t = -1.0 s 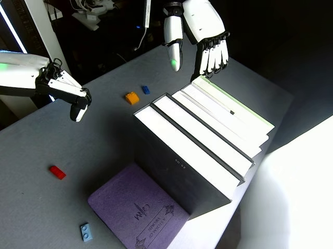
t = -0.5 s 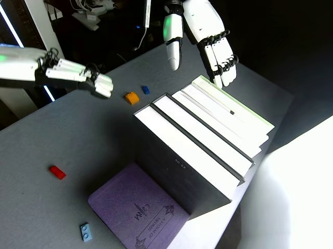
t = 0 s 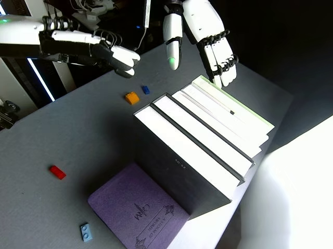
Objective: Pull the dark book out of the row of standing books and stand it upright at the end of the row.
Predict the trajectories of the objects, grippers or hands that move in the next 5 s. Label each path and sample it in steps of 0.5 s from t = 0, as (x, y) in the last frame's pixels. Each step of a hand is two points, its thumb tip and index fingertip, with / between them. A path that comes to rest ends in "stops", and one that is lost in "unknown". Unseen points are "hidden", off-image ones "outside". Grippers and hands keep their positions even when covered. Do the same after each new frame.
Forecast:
dark hardcover book: (187, 155) (187, 155) (187, 155) (187, 155) (185, 154) (176, 143) (164, 127) (155, 122) (146, 126) (143, 136) (143, 138)
left robot hand: (78, 60)/(130, 74) (93, 48)/(148, 71) (114, 56)/(170, 83) (122, 79)/(173, 106) (118, 77)/(169, 104) (98, 63)/(151, 89) (82, 53)/(133, 76) (77, 59)/(125, 78) (74, 74)/(118, 86) (67, 71)/(109, 86) (69, 73)/(101, 95)

